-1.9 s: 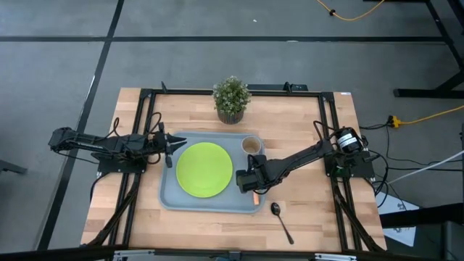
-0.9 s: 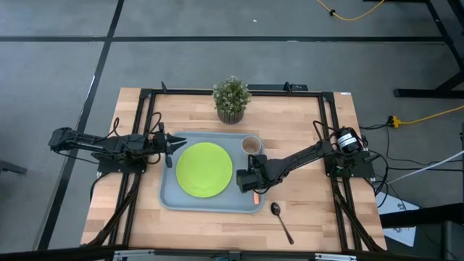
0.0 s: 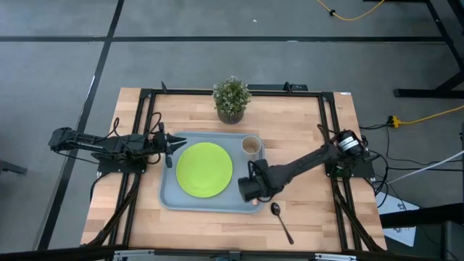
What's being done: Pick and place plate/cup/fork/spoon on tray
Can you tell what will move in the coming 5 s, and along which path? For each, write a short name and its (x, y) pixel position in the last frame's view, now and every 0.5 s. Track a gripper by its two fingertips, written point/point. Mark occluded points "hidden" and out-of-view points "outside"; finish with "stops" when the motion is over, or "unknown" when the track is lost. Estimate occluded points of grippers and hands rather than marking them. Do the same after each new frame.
right gripper: (251, 186)/(260, 186) (272, 213)/(280, 210) (278, 222)/(286, 218) (278, 224)/(286, 221) (278, 225)/(286, 221) (278, 225)/(286, 221) (279, 225)/(286, 222) (280, 224)/(284, 222) (279, 222)/(282, 221) (276, 219)/(279, 218) (262, 204)/(264, 203)

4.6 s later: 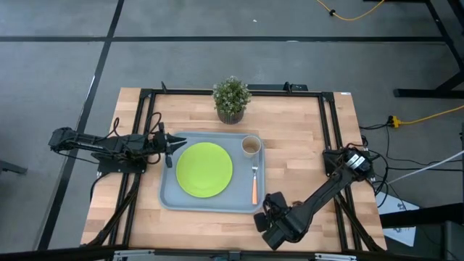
right gripper: (276, 218)/(278, 217) (258, 201)/(261, 200) (245, 188)/(248, 188) (246, 184)/(249, 184) (246, 184)/(249, 184) (247, 183)/(250, 183) (247, 183)/(250, 183) (246, 183)/(251, 183) (245, 184)/(252, 184) (244, 187)/(251, 187) (241, 196)/(246, 197)

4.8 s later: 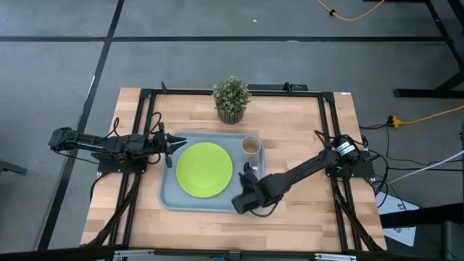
right gripper: (243, 191)/(249, 191) (238, 204)/(242, 206) (253, 199)/(254, 202) (275, 188)/(276, 191) (283, 186)/(283, 189) (282, 188)/(283, 191) (282, 189)/(283, 192) (281, 187)/(282, 190) (282, 183)/(283, 186) (286, 183)/(287, 186) (292, 184)/(294, 187)

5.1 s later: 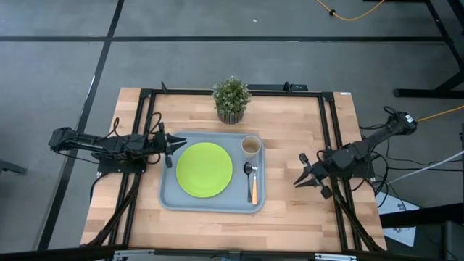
left gripper: (187, 138)/(187, 142) (187, 138)/(187, 142) (187, 138)/(187, 142) (187, 138)/(187, 142) (186, 138)/(187, 142) (185, 133)/(186, 137) (184, 129)/(185, 133) (185, 134)/(186, 137) (187, 142)/(187, 145) stops
right gripper: (294, 184)/(295, 187) (288, 162)/(289, 165) (291, 152)/(291, 155) stops

